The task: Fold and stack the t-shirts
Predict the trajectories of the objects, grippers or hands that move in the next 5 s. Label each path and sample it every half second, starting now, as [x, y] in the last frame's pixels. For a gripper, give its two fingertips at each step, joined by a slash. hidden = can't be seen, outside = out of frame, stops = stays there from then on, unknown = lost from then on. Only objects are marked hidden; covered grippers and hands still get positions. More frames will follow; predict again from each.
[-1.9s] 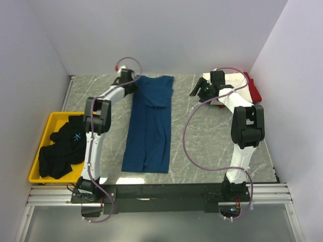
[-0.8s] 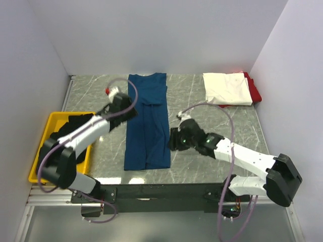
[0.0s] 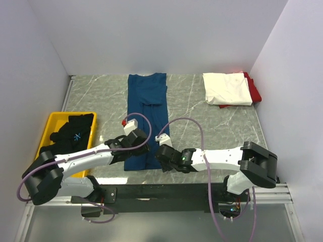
robot's left gripper: [145, 149]/[149, 147] [146, 151]/[150, 150] [148, 154]/[151, 153] [153, 156]/[153, 156] [156, 157]/[156, 157] [150, 161]/[153, 160] [144, 159]/[148, 158] [141, 160]/[142, 159] [147, 163]/[147, 163] [141, 161]/[141, 161] [128, 163]/[131, 161]
robot's right gripper: [162, 165]/[168, 162] [167, 165]/[167, 165] [168, 165]/[168, 165] [171, 162]/[172, 162] [173, 160]/[174, 160] [173, 163]/[175, 162] [170, 164]/[174, 163] [168, 163]/[173, 163] [164, 161]/[169, 160] [154, 157]/[157, 156] [148, 162]/[155, 160]

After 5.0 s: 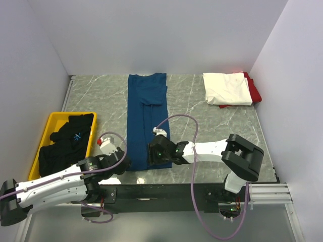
blue t-shirt with white print: [148, 123] [148, 123] [148, 123] [148, 123] [148, 123] [150, 126] [151, 126] [149, 117] [149, 112] stops
robot's left gripper: [127, 163]/[131, 161] [122, 169]/[127, 166] [124, 170]/[126, 168] [128, 169]/[129, 168] [130, 168]/[130, 168] [137, 176]/[137, 176] [139, 166]/[139, 166] [133, 138]/[133, 138] [131, 121]/[131, 121] [130, 116]/[130, 116] [126, 114]/[131, 111]
robot's right gripper: [148, 162]/[155, 160] [167, 157]/[173, 157] [169, 164]/[175, 165] [166, 164]/[171, 164] [171, 162]/[171, 162] [178, 165]/[178, 165] [179, 162]/[179, 162] [170, 130]/[170, 130] [167, 113]/[167, 113] [167, 109]/[167, 109] [166, 108]/[168, 108]

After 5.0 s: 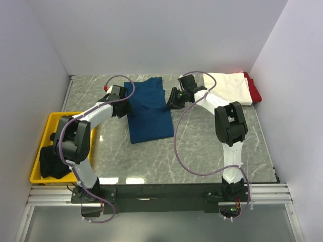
blue t-shirt with white print: [148, 110] [148, 110] [148, 110] [148, 110] [148, 110] [148, 110] [148, 110] [148, 110] [148, 110] [149, 111] [151, 118]
robot's left gripper: [125, 114]/[131, 110] [132, 111]/[132, 111] [136, 114]/[136, 114] [132, 114]/[132, 114] [133, 109]/[133, 109] [134, 129]/[134, 129] [129, 134]/[130, 133] [128, 144]/[131, 142] [130, 143]/[133, 141] [134, 140]/[134, 140] [135, 148]/[135, 148]
robot's right gripper: [166, 107]/[169, 108] [165, 109]/[169, 109] [161, 109]/[163, 109] [163, 109]/[167, 109] [161, 107]/[166, 108] [164, 117]/[167, 118] [168, 124]/[174, 125] [172, 136]/[178, 137] [170, 133]/[174, 135] [171, 135]/[171, 135] [176, 145]/[176, 145]

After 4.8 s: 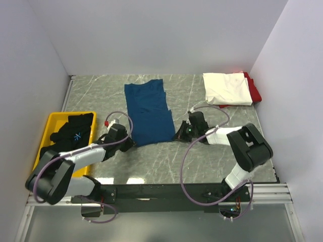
blue t-shirt with white print: [149, 113] [154, 127] [154, 126] [153, 121] [152, 113] [151, 105] stops
robot's left gripper: [135, 143]/[135, 143] [137, 156]/[137, 156] [137, 157]/[137, 157] [133, 132]/[133, 132] [131, 106]/[131, 106] [130, 93]/[134, 90] [128, 94]/[132, 90] [139, 95]/[139, 95] [138, 102]/[138, 102] [138, 102]/[138, 102] [140, 91]/[140, 91]
robot's right gripper: [173, 139]/[173, 139] [180, 154]/[180, 154] [182, 153]/[182, 153] [176, 128]/[176, 128] [169, 101]/[169, 101] [169, 87]/[171, 89] [173, 93]/[177, 95] [158, 93]/[162, 94] [166, 96]/[170, 98] [169, 96]/[177, 100] [170, 99]/[180, 102]

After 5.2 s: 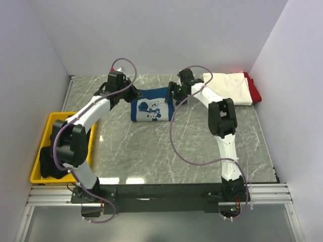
blue t-shirt with white print: [152, 104] [152, 104] [163, 101] [183, 95] [203, 89] [209, 82] [216, 78] [220, 87] stops
robot's left gripper: [142, 95]/[142, 95] [133, 101]/[133, 101] [127, 109]/[127, 109] [122, 117]/[122, 117] [121, 121]/[121, 121] [121, 123]/[121, 123] [121, 123]/[121, 123] [122, 123]/[122, 123] [121, 123]/[121, 123] [120, 122]/[120, 122] [119, 121]/[119, 121]
robot's right gripper: [165, 102]/[175, 105] [166, 107]/[166, 107] [179, 101]/[179, 101] [201, 90]/[201, 90] [213, 78]/[213, 78] [219, 69]/[219, 69] [228, 66]/[228, 66] [231, 74]/[244, 73] [227, 77]/[241, 80] [197, 85]/[212, 88] [189, 111]/[203, 114]

